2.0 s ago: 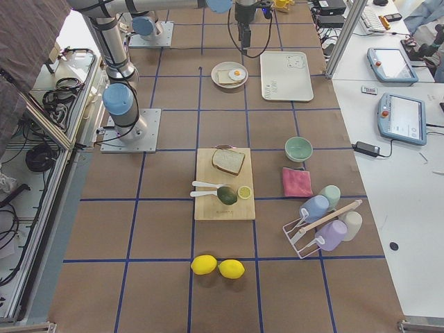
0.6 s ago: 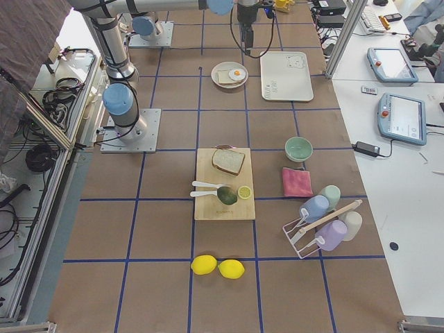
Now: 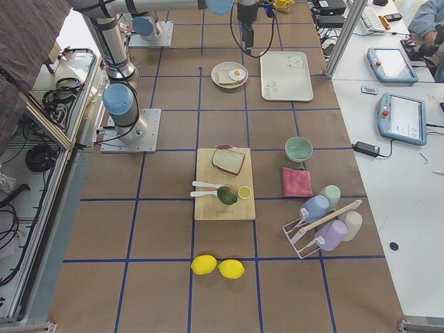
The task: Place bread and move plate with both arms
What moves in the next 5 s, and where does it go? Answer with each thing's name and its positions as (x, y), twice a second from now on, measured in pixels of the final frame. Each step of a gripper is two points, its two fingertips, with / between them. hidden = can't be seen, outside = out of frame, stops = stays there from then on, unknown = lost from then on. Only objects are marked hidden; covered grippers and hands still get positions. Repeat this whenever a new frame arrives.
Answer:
robot's right gripper: (245, 42)/(248, 54) (244, 39)/(247, 51) (242, 45)/(244, 57) (240, 51)/(243, 62) (237, 86)/(236, 99) (231, 133)/(226, 145) (234, 148)/(229, 160) (233, 149)/(229, 161) (234, 150)/(230, 162) (232, 152)/(229, 162) (232, 154)/(230, 161)

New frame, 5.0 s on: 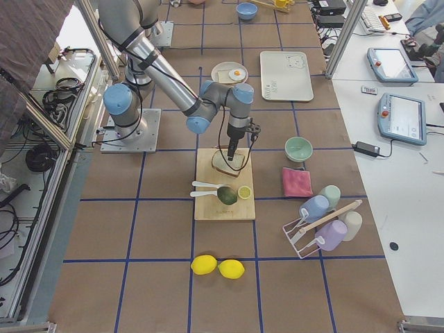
loose bread slice: (228, 162) (228, 162) (228, 162) (228, 161) (230, 155) (233, 147) (236, 139) (238, 121) (238, 92) (237, 82) (237, 72)
robot's right gripper: (232, 154)/(230, 161) (235, 152)/(232, 161) (234, 156)/(232, 163) (233, 158)/(232, 160) (230, 157)/(230, 158) (234, 153)/(234, 154) (240, 141)/(239, 142) (242, 121)/(242, 122) (241, 88)/(241, 88) (239, 65)/(239, 66) (240, 62)/(240, 63)

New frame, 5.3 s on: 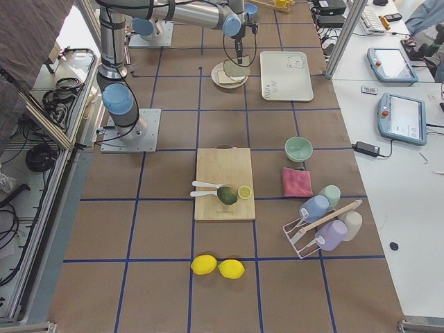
robot's left gripper: outside outside outside outside outside outside outside outside (236, 11)/(237, 17) (233, 29)/(233, 35) (230, 44)/(232, 51)
robot's right gripper: (240, 64)/(240, 64) (238, 68)/(238, 68) (236, 68)/(236, 69) (233, 70)/(233, 70) (234, 60)/(234, 67) (239, 48)/(239, 57) (240, 46)/(241, 57) (236, 39)/(240, 52) (238, 32)/(242, 44) (244, 33)/(247, 46) (245, 37)/(248, 49)

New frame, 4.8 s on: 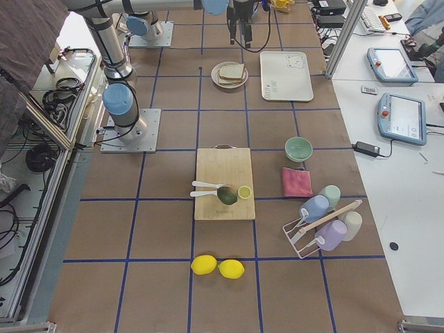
loose bread slice: (232, 71) (232, 71) (232, 71) (233, 71) (238, 68) (244, 64) (256, 54) (266, 58) (276, 63) (284, 67) (285, 69)
round white plate with toast and egg: (230, 75) (230, 75) (230, 75) (230, 75) (236, 72) (242, 68) (254, 58) (264, 62) (274, 67) (283, 71) (283, 73)
robot's left gripper: (231, 39)/(232, 46) (230, 52)/(231, 57) (229, 57)/(230, 63) (229, 61)/(230, 65) (230, 63)/(230, 64) (237, 56)/(237, 57) (247, 48)/(248, 48) (264, 46)/(264, 46) (275, 54)/(276, 54) (279, 60)/(279, 60) (280, 58)/(281, 61)

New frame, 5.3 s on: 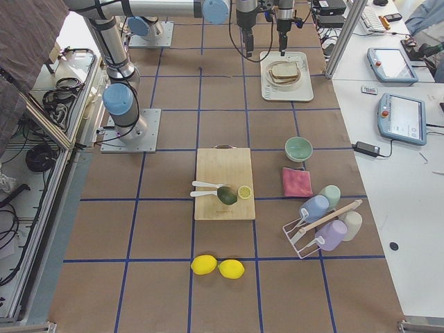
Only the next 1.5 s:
robot's left gripper: (280, 52)/(282, 56) (272, 25)/(275, 32) (255, 0)/(257, 9) outside/(241, 2)

